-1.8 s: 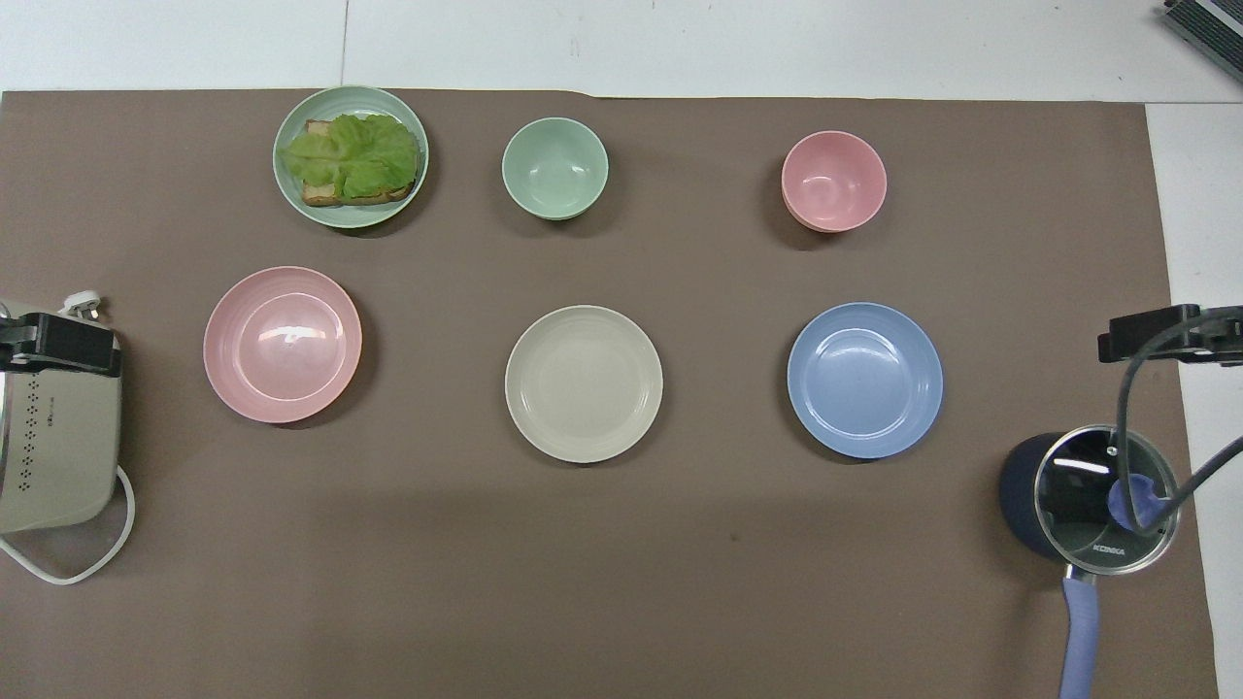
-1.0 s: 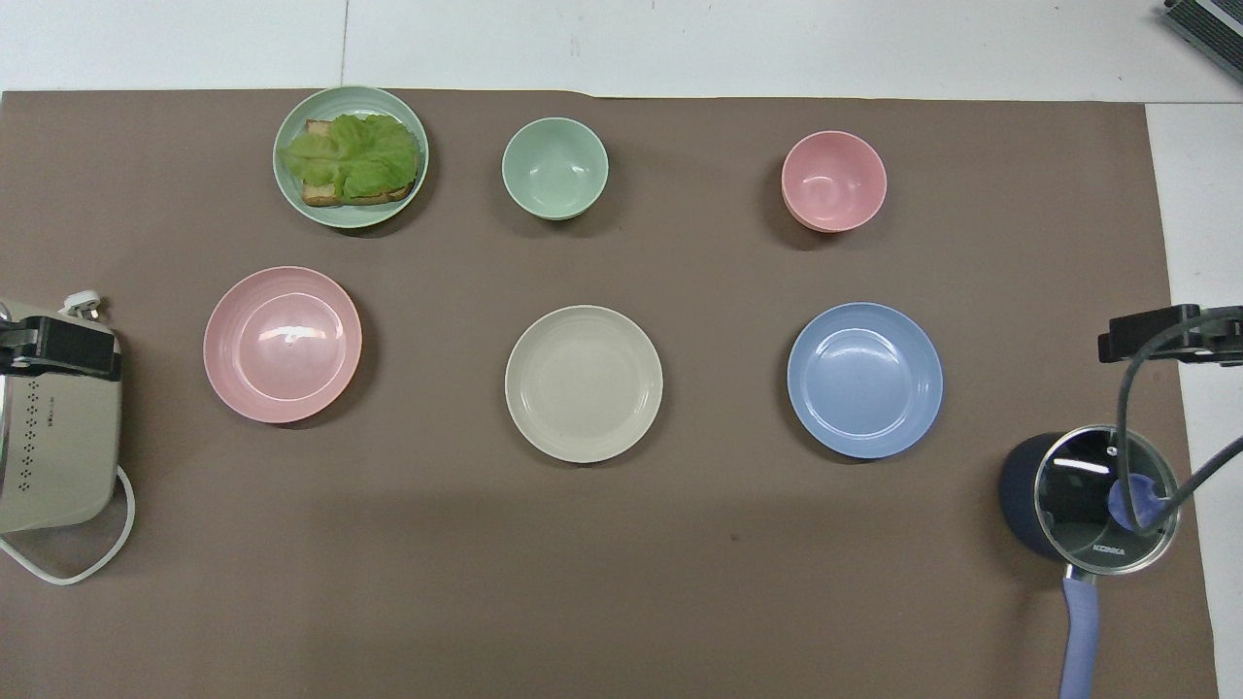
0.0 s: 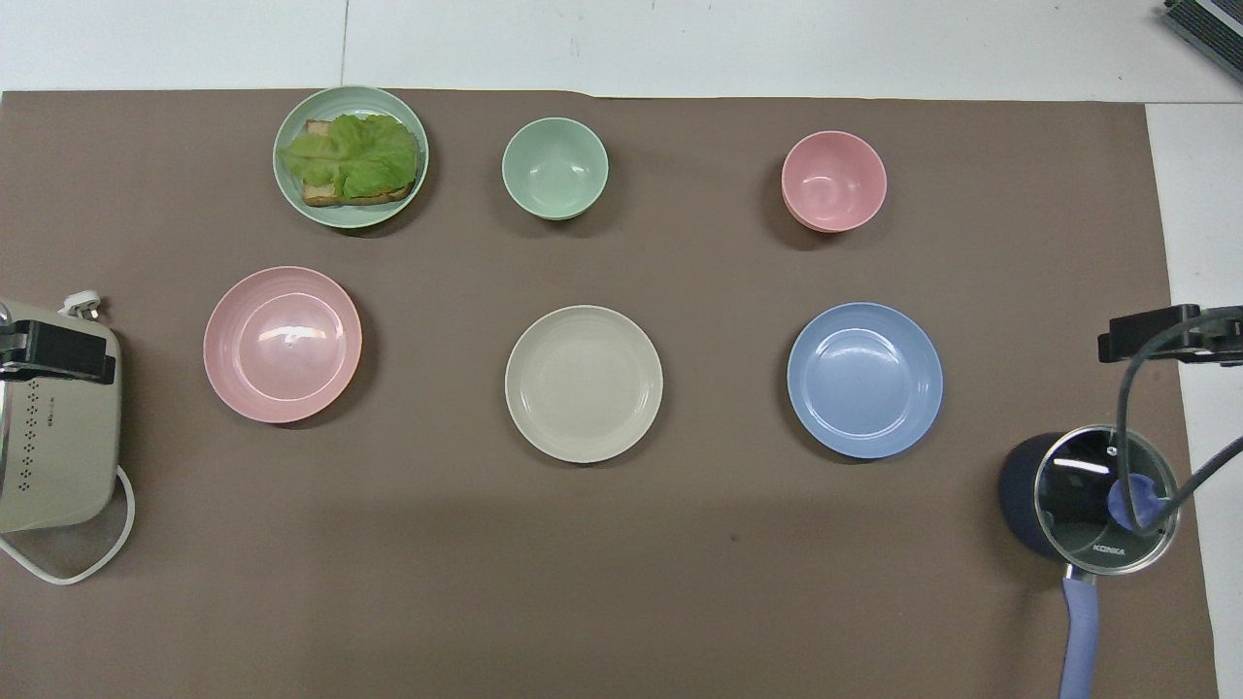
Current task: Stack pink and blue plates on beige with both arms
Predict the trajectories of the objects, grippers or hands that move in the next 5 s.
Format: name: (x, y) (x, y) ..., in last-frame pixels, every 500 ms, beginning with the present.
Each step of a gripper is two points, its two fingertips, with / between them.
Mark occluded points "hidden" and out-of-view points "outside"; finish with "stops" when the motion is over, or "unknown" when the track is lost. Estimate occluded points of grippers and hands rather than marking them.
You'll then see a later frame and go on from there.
pink plate: (284, 344) (284, 344) (284, 344) (284, 344) (284, 344) (284, 344) (288, 355) (294, 365) (340, 360) (452, 365) (535, 374)
robot's left gripper: (100, 370)/outside (119, 369)/(8, 377) (179, 356)/(89, 365) (227, 354)/(151, 363) (236, 363)/(164, 373) (241, 365)/(175, 374) (227, 371)/(205, 374) (211, 377)/(206, 377) (238, 365)/(234, 365) (376, 374)/(372, 375) (453, 378)/(450, 379)

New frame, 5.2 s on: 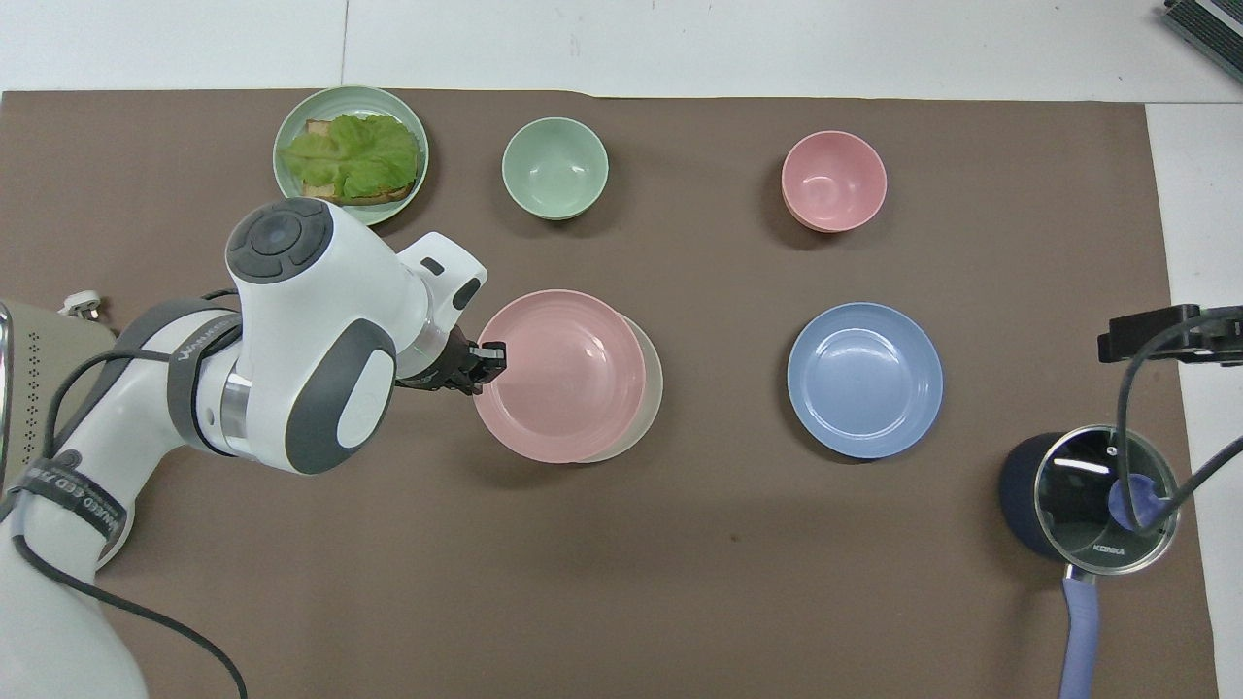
robot's left gripper: (474, 382)/(470, 383) (501, 391)/(498, 392) (513, 387)/(483, 391) (521, 376)/(451, 386) (378, 331)/(305, 337) (268, 316)/(183, 318) (197, 306)/(96, 307) (153, 313)/(40, 314) stops
robot's right gripper: (1224, 352)/(1109, 348) (1224, 352)/(1109, 348) (1224, 352)/(1109, 348) (1224, 352)/(1109, 348) (1224, 352)/(1109, 348) (1224, 352)/(1109, 348) (1224, 352)/(1109, 348) (1224, 352)/(1109, 348) (1232, 352)/(1117, 348) outside/(1133, 341) (1170, 331)/(1069, 327)

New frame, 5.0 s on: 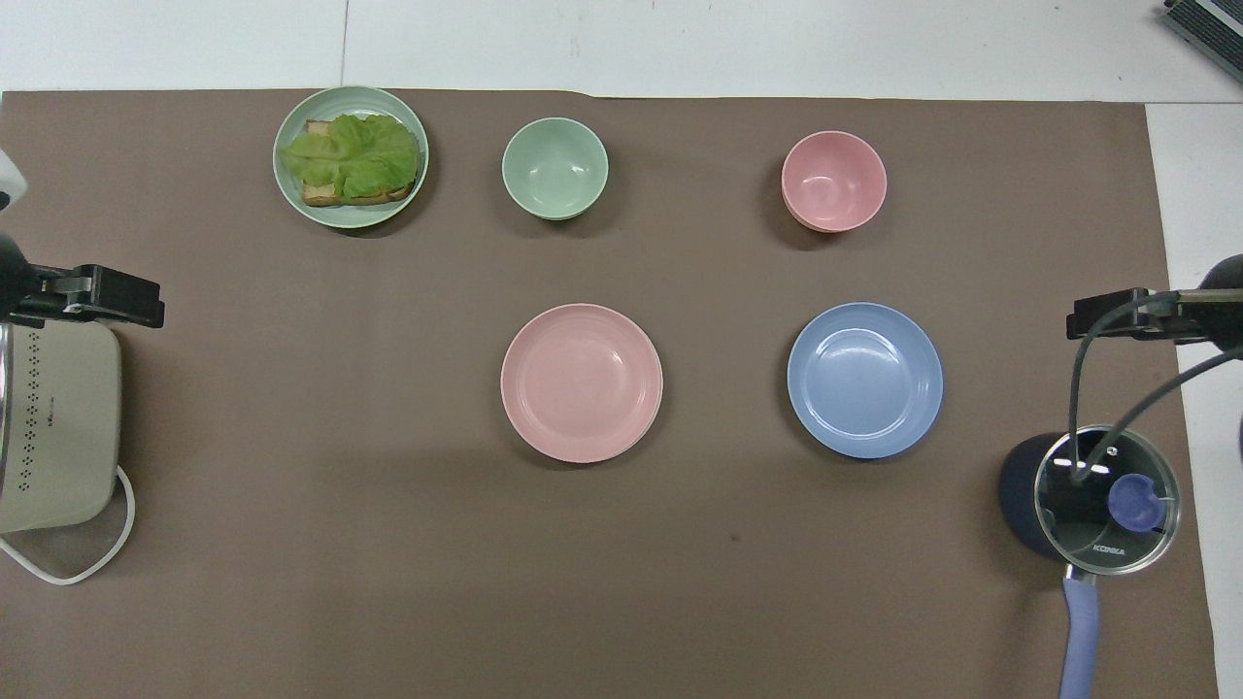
blue plate: (864, 381) (864, 381) (864, 381) (864, 381) (864, 381) (864, 381) (862, 379) (855, 361) (793, 348) (668, 351) (588, 358)
robot's right gripper: (1179, 332)/(1077, 327) (1114, 328)/(1024, 324) (1065, 317)/(985, 313) (1030, 321)/(954, 318) (985, 361)/(917, 362) (964, 377)/(907, 377) (936, 378)/(928, 378) (941, 357)/(938, 357) (886, 339)/(882, 339) (756, 353)/(753, 353) (668, 367)/(665, 367)

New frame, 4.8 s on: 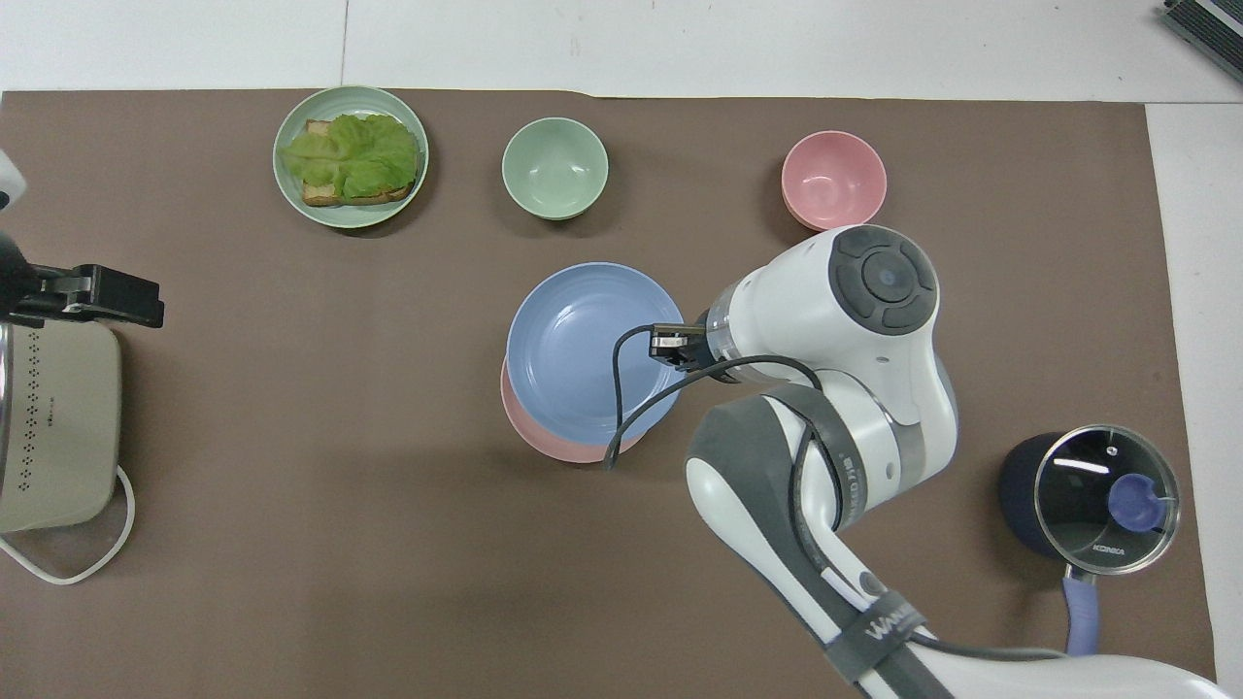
blue plate: (596, 353) (575, 367) (577, 370) (581, 370) (583, 374) stops
robot's right gripper: (687, 363)/(684, 363) (657, 372)/(654, 371) (656, 379)/(653, 379) (662, 371)/(659, 370) (692, 370)/(637, 362) (802, 314)/(729, 300) (900, 301)/(817, 283) (988, 308)/(889, 285) (1122, 316)/(1011, 297) outside/(1136, 337) (1231, 366)/(1116, 359)

